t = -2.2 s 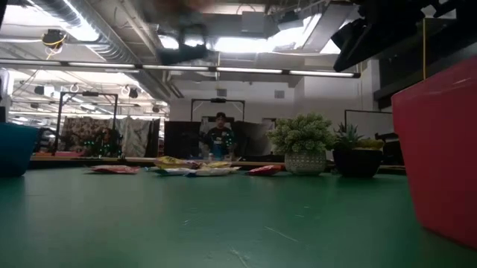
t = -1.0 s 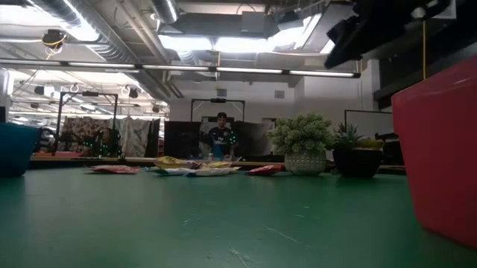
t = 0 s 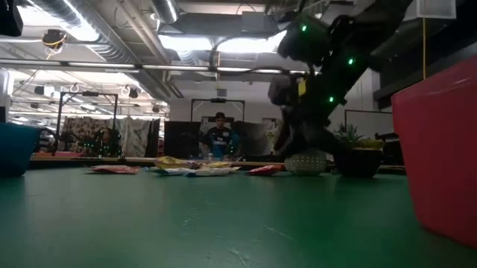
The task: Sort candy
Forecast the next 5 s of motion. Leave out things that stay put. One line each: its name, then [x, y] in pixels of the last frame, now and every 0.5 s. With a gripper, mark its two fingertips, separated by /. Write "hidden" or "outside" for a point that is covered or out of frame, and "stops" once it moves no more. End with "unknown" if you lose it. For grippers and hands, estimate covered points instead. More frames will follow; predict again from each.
red Skittles packet: [264, 170] [264, 170] [262, 170] [262, 170] [260, 169] [256, 168] [246, 156] [226, 127] [206, 97] [198, 84] [198, 82]
white and blue candy bar: [209, 173] [209, 173] [209, 173] [209, 173] [209, 173] [209, 173] [205, 173] [195, 173] [186, 173] [182, 173] [182, 173]
robot's left gripper: outside outside outside outside outside outside outside [172, 15]/outside [205, 31]/[211, 16] [203, 51]/[207, 38] [197, 59]/[199, 50]
robot's right gripper: [277, 147]/[274, 139] [281, 167]/[278, 158] [272, 160]/[271, 151] [270, 163]/[269, 154] [268, 166]/[268, 160] [267, 165]/[267, 164] [256, 149]/[256, 149] [235, 109]/[235, 109] [217, 58]/[217, 58] [215, 46]/[215, 46] [217, 41]/[217, 41]

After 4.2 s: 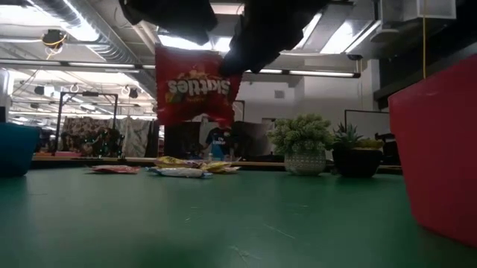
red Skittles packet: [198, 86] [198, 83] [198, 81] [198, 80] [170, 55] hidden hidden hidden hidden hidden hidden
robot's left gripper: [205, 41]/[210, 27] [198, 59]/[200, 46] [198, 56]/[199, 53] [198, 54]/[198, 54] [186, 44]/[186, 44] outside outside outside outside [94, 28]/[107, 15] [146, 70]/[158, 69]
robot's right gripper: [216, 50]/[216, 50] [217, 41]/[217, 41] [217, 41]/[217, 41] [217, 41]/[217, 41] [226, 30]/[218, 46] outside/[258, 12] outside/[270, 16] outside/[270, 16] outside/[270, 15] outside/[262, 8] outside

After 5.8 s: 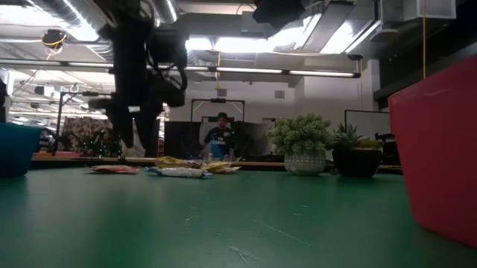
red candy packet: [115, 170] [112, 168] [109, 166] [110, 165] [113, 158] [69, 73] hidden hidden hidden hidden hidden
robot's left gripper: [134, 146]/[146, 146] [129, 164]/[142, 163] [118, 173]/[130, 174] [122, 174]/[123, 174] [127, 170]/[127, 170] [133, 92]/[133, 92] outside outside outside outside [48, 43]/[45, 22]
robot's right gripper: outside outside outside outside outside outside/[255, 1] outside/[260, 6] outside/[260, 6] outside/[260, 6] outside/[254, 11] outside/[230, 9]

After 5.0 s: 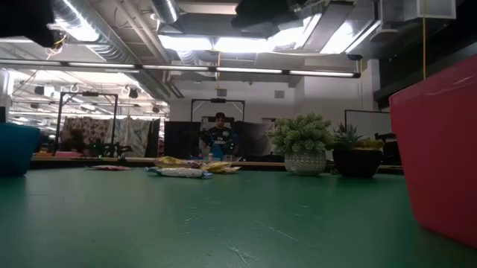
white and blue candy bar: [182, 173] [182, 173] [182, 173] [182, 173] [182, 173] [179, 173] [178, 173] [173, 139] [200, 71] [322, 31] hidden
robot's left gripper: [48, 43]/[45, 22] [79, 52]/[77, 36] [79, 50]/[78, 33] [79, 50]/[78, 32] [79, 50]/[78, 33] [79, 50]/[77, 33] [79, 50]/[77, 33] [67, 44]/[63, 24] [64, 40]/[58, 19] [62, 69]/[56, 54] [68, 58]/[63, 38]
robot's right gripper: outside/[230, 9] [192, 56]/[201, 65] [180, 131]/[192, 132] [183, 165]/[194, 161] [184, 168]/[192, 165] [185, 169]/[190, 167] [183, 164]/[187, 163] [176, 121]/[180, 125] [211, 40]/[210, 54] outside outside

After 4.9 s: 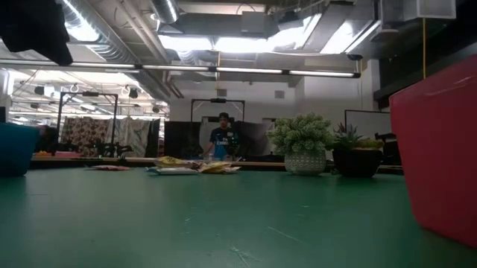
white and blue candy bar: [174, 171] [174, 171] [174, 171] [174, 171] [174, 171] [174, 171] [175, 171] [175, 171] [176, 171] [189, 150] [223, 96]
robot's left gripper: [67, 61]/[62, 42] [70, 55]/[64, 34] [69, 55]/[64, 34] [124, 58]/[123, 45] [173, 89]/[177, 83] [180, 118]/[188, 116] [172, 160]/[178, 163] [166, 173]/[173, 176] [169, 175]/[172, 176] [176, 172]/[179, 173] [203, 152]/[206, 149]

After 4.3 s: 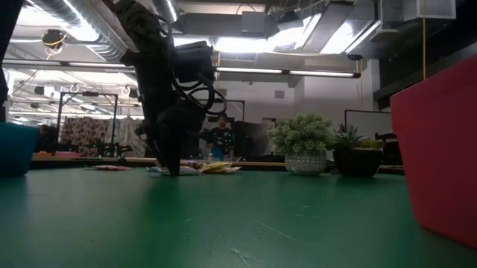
white and blue candy bar: [176, 171] [210, 118] [243, 64] [277, 10] hidden hidden hidden hidden hidden hidden hidden
robot's left gripper: [171, 175]/[174, 176] [192, 162]/[196, 161] [233, 116]/[236, 105] [282, 3]/outside outside outside outside outside outside outside outside

